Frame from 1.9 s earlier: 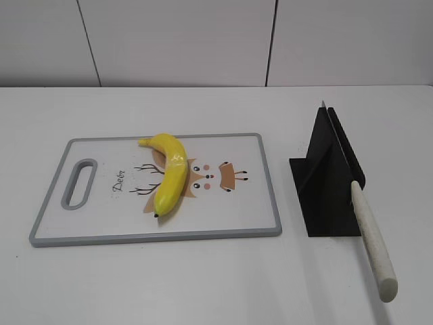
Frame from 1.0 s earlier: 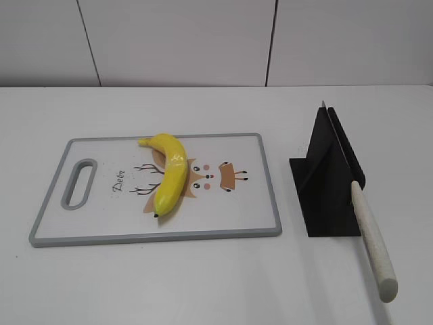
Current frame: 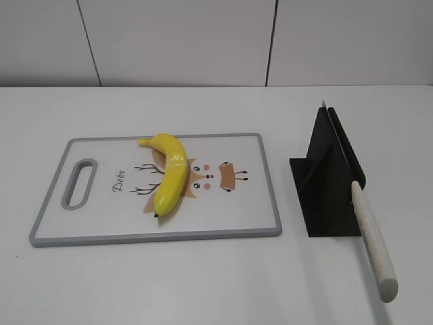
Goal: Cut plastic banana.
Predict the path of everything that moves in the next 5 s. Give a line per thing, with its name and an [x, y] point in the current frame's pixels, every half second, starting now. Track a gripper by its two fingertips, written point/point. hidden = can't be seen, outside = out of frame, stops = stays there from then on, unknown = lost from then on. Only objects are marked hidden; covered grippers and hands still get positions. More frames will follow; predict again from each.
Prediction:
knife with white handle: [354, 188] [354, 188] [354, 188] [354, 188] [354, 188] [366, 177] [381, 164] [396, 148] [398, 43] hidden hidden
robot's right gripper: outside outside [389, 242]/outside [350, 237]/[403, 226] [343, 258]/[391, 248] [365, 256]/[381, 253] [372, 239]/[389, 238] [406, 173]/[425, 173] [425, 54]/outside outside outside

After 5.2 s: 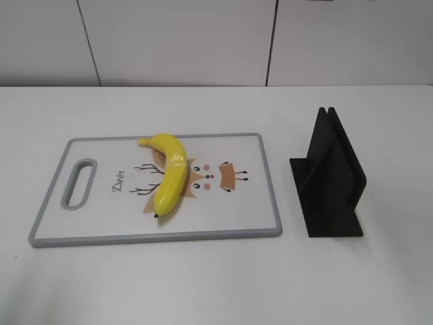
knife with white handle: hidden [234, 64] [181, 91] [178, 82] [188, 99] [201, 132] [206, 118] [206, 77] [220, 62] [233, 45] [285, 31]
robot's left gripper: outside [34, 42]/[39, 75] [103, 75]/[99, 103] [117, 79]/[117, 85] [136, 125]/[136, 125] [150, 155]/[150, 155] [144, 118]/[144, 118] [134, 85]/[134, 85] [130, 51]/[134, 87] outside/[82, 20] outside/[0, 80]
robot's right gripper: outside [283, 69]/[287, 61] [232, 98]/[233, 90] [226, 83]/[226, 76] [241, 126]/[241, 119] [254, 165]/[254, 159] [260, 114]/[260, 106] [268, 78]/[267, 69] [277, 77]/[277, 68] [284, 68]/[285, 60] [302, 37]/[311, 34]

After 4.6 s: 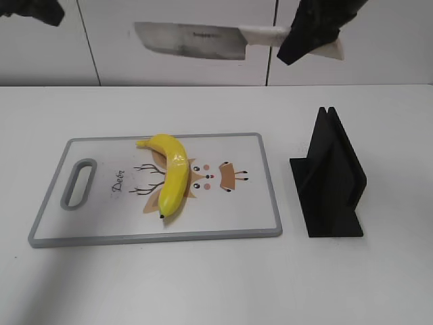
knife with white handle: [235, 41] [298, 28] [352, 51] [359, 103] [357, 119] [362, 114] [362, 113] [355, 118] [362, 116] [359, 130] [355, 144]
robot's left gripper: [25, 3]/[58, 24] outside outside outside outside stops
robot's right gripper: [284, 57]/[288, 51] [310, 41]/[320, 39] [364, 74]/[377, 76] [365, 138]/[378, 139] [364, 153]/[377, 154] [366, 144]/[379, 145] [365, 146]/[377, 148] [358, 149]/[371, 151] [366, 147]/[379, 149] [366, 156]/[379, 157] [362, 176]/[374, 177]

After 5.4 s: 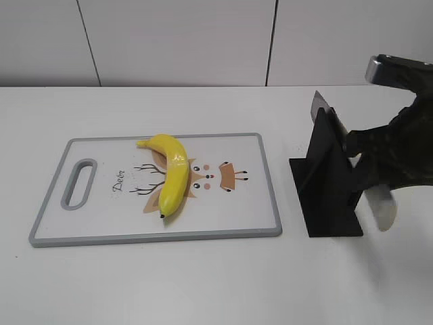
robot's right gripper: [357, 187]/[374, 188] [347, 165]/[391, 168] [395, 116]/outside [426, 183]/outside outside outside outside outside stops

